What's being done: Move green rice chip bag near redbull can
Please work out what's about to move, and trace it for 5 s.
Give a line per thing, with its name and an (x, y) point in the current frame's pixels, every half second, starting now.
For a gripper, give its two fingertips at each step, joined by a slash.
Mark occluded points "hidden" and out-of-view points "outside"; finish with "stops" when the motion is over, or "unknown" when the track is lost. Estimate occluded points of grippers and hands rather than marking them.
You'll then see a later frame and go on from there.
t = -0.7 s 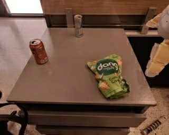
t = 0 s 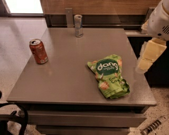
green rice chip bag: (110, 76) (110, 76) (110, 76) (109, 77) (109, 78) (108, 77) (109, 75) (111, 70) (114, 61) (118, 50) (122, 39)
robot gripper with yellow fingers: (139, 71)/(142, 28) (121, 79)/(132, 40) (103, 87)/(123, 53) (99, 89)/(117, 60) (95, 92)/(110, 66) (99, 87)/(106, 75) (102, 84)/(105, 78) (105, 78)/(108, 72) (109, 68)/(112, 63) (113, 56)/(116, 52) (117, 44)/(119, 40)

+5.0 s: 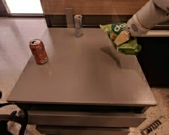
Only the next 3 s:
green rice chip bag: (122, 39) (117, 26) (113, 18) (109, 13) (108, 13) (107, 19) (104, 33)
robot gripper with yellow fingers: (117, 44)/(119, 40) (113, 32)/(115, 28) (109, 25)/(111, 21) (105, 20)/(107, 17) (104, 20)/(106, 17) (102, 22)/(105, 17) (97, 25)/(103, 17)

